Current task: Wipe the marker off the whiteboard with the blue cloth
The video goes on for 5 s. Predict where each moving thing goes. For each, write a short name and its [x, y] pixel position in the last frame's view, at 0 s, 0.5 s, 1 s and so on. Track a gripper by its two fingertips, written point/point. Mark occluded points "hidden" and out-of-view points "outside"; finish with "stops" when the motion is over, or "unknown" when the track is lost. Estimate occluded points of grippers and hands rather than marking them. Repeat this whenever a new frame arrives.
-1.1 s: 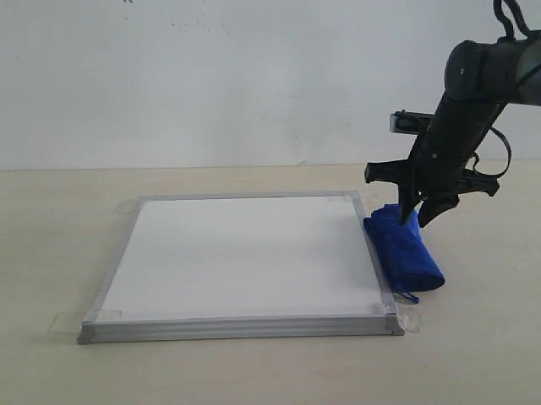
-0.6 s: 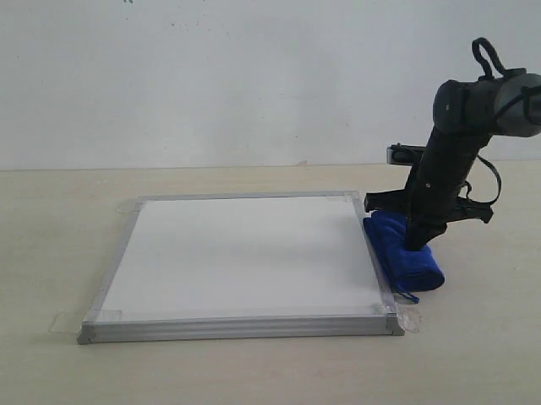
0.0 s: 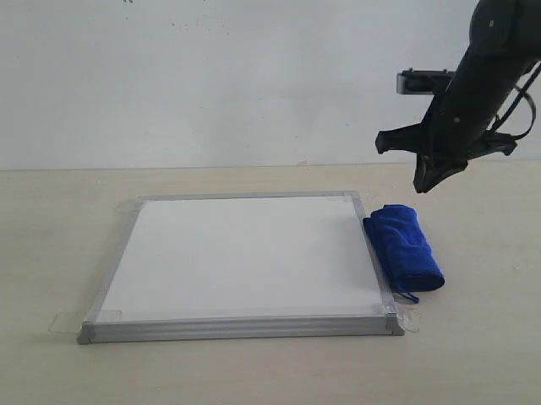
robot's right gripper: [414, 188]/[414, 188] [507, 275]/[507, 275] outside outside outside outside outside outside outside stops

